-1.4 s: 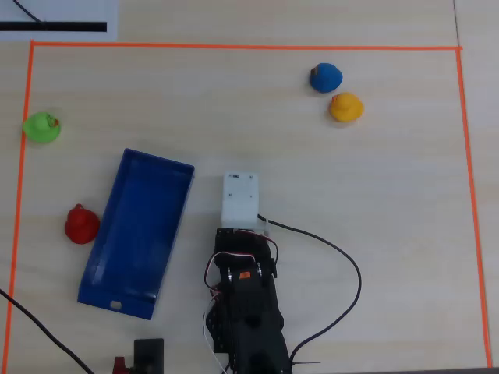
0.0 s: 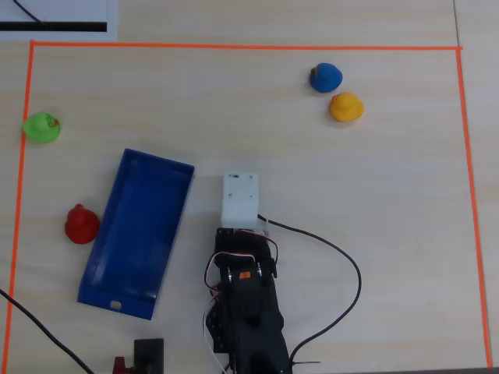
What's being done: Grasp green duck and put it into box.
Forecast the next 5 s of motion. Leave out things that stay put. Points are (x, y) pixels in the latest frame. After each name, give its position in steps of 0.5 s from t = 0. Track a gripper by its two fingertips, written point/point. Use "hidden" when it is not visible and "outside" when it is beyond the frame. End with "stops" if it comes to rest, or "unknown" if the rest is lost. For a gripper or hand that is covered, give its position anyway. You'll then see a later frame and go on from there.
gripper: (237, 232)/(237, 232) (237, 232)/(237, 232) (238, 232)/(238, 232) (238, 232)/(235, 231) (264, 180)/(239, 171) (168, 131)/(135, 128) (75, 134)/(41, 137) (59, 120)/(24, 123) (48, 110)/(14, 112) (50, 112)/(18, 114) (62, 116)/(34, 118)

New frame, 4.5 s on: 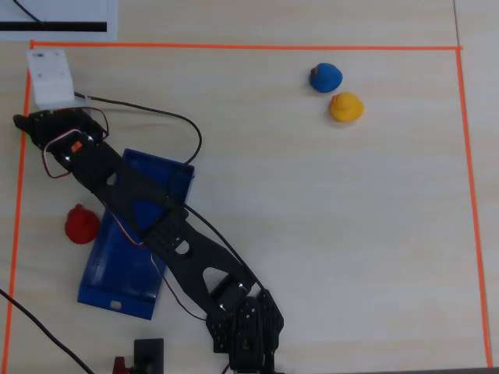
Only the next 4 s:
green rubber duck: hidden hidden (61, 126) (88, 127) (117, 155) (146, 200) stops
gripper: (50, 112)/(18, 114) (62, 116)/(34, 118) (70, 112)/(63, 112) (115, 92)/(107, 91) (133, 174)/(126, 174) (162, 193)/(143, 192) (195, 149)/(190, 149) (229, 152)/(229, 152) (234, 196)/(234, 196)

